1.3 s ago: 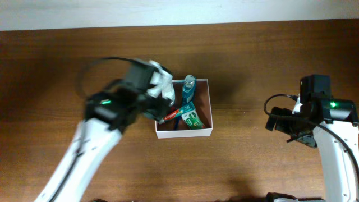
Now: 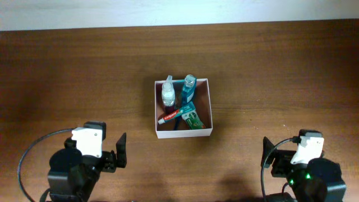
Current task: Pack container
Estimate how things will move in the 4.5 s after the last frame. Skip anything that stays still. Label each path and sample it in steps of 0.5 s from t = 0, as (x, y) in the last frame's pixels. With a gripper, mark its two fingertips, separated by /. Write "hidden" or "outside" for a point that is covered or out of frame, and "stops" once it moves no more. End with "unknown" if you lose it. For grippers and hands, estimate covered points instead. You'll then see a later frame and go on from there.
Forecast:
robot's left gripper: (91, 131)/(125, 134) (92, 131)/(125, 135) (92, 132)/(125, 135) (92, 132)/(125, 135) (92, 132)/(125, 135) (92, 132)/(125, 135) (97, 137)/(127, 139) (95, 128)/(126, 129) stops
robot's right gripper: (265, 138)/(297, 141) (265, 139)/(297, 141) (261, 139)/(291, 141) (245, 124)/(274, 119) (243, 126)/(272, 120) stops

